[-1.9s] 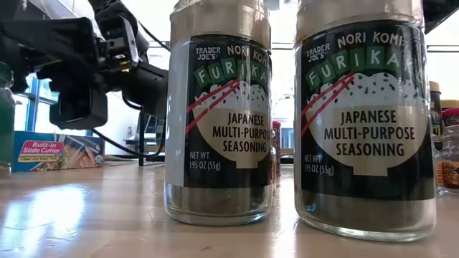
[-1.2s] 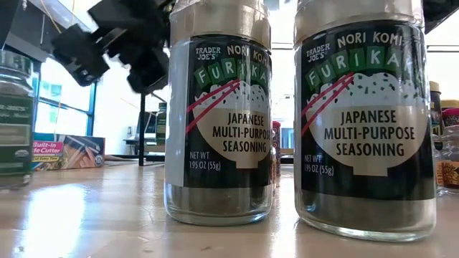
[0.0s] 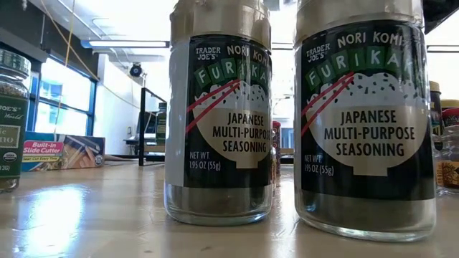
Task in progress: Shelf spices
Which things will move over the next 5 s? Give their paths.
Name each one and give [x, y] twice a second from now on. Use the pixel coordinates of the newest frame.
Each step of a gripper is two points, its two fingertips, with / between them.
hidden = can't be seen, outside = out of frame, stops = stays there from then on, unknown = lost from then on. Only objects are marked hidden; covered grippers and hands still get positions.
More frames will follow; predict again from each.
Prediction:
green-labelled oregano jar: [0, 120] [7, 121] [13, 123] [10, 122] [39, 94] hidden hidden hidden hidden hidden hidden
robot's left gripper: outside outside [9, 96]/[11, 90] outside [32, 78]/[21, 66] [177, 40]/[179, 37] [187, 68]/[187, 68] [212, 54]/[212, 54] [251, 13]/[251, 13] [189, 31]/[189, 31] outside
robot's right gripper: [292, 74]/[289, 79] [292, 75]/[289, 80] [293, 76]/[290, 82] [293, 76]/[290, 82] [293, 77]/[290, 82] [292, 75]/[290, 80] [290, 73]/[288, 78] [289, 63]/[288, 67] [293, 55]/[293, 58] [268, 101]/[267, 100] [265, 138]/[260, 135]

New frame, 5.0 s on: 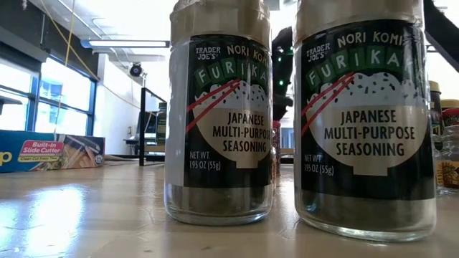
robot's left gripper: outside outside outside outside outside [262, 36]/[277, 12] [281, 42]/[294, 14] [276, 39]/[290, 11] [273, 56]/[287, 30] [270, 63]/[281, 37] [281, 52]/[288, 32]
robot's right gripper: [265, 138]/[260, 135] [264, 150]/[260, 148] [264, 152]/[261, 151] [264, 110]/[260, 109] [299, 74]/[288, 67] [310, 64]/[297, 48] [313, 71]/[299, 56] [311, 83]/[299, 69] [300, 78]/[288, 63] [298, 67]/[287, 51] [294, 65]/[282, 49]

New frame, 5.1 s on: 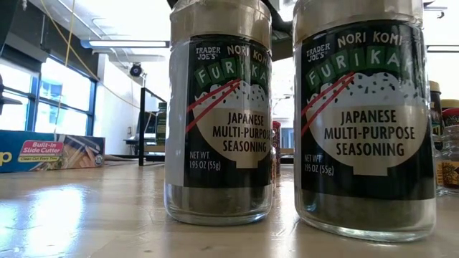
green-labelled oregano jar: [275, 41] [263, 39] hidden hidden hidden hidden hidden hidden hidden hidden hidden
robot's left gripper: [280, 53]/[286, 33] [266, 56]/[272, 43] [232, 18]/[236, 3] outside outside outside outside [246, 2]/outside outside outside [237, 7]/outside
robot's right gripper: [294, 66]/[282, 49] [310, 48]/[296, 30] [333, 6]/[318, 16] outside outside outside outside/[239, 14] outside/[238, 12] outside/[237, 16] [257, 9]/[251, 27] [279, 27]/[274, 40]

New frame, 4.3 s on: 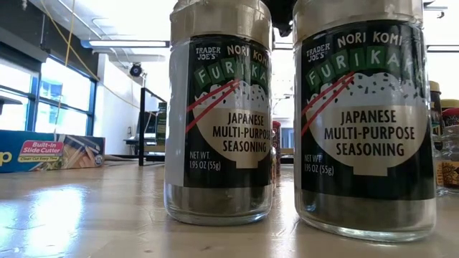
robot's left gripper: outside outside [217, 31]/[223, 29] [201, 70]/[203, 72] [192, 88]/[195, 89] [192, 98]/[194, 99] [196, 99]/[198, 99] [195, 97]/[197, 98] [190, 100]/[192, 99] [190, 113]/[191, 112] [188, 115]/[189, 113]
robot's right gripper: [249, 5]/[242, 24] [270, 27]/[265, 40] [281, 25]/[276, 38] [281, 29]/[276, 41] [281, 30]/[276, 42] [281, 30]/[277, 43] [281, 30]/[277, 43] [282, 35]/[278, 47] stops

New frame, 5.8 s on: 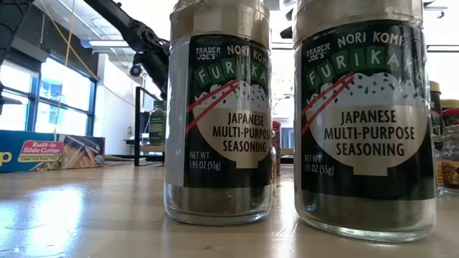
robot's left gripper: [186, 116]/[188, 114] [181, 113]/[183, 111] [179, 114]/[180, 112] [179, 109]/[181, 107] [190, 111]/[193, 111] [182, 117]/[183, 117] [187, 104]/[188, 105] [193, 94]/[193, 94] [198, 110]/[198, 110] [196, 126]/[196, 126] [194, 125]/[194, 125]

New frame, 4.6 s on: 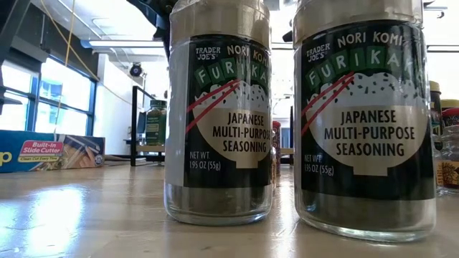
robot's left gripper: [196, 126]/[196, 126] [193, 126]/[193, 126] [189, 126]/[189, 126] [188, 126]/[188, 126] [185, 125]/[185, 125] [186, 120]/[186, 120] [213, 93]/[213, 93] [217, 90]/[217, 90] [184, 32]/[184, 32] [167, 7]/[167, 7] [161, 10]/[167, 8]
robot's right gripper: [285, 37]/[280, 50] [286, 37]/[280, 50] [286, 38]/[281, 51] [286, 38]/[281, 50] [286, 38]/[281, 50] [286, 37]/[281, 50] [286, 36]/[282, 48] [295, 42]/[283, 58] [252, 60]/[238, 76] [205, 77]/[190, 90] [213, 96]/[196, 106]

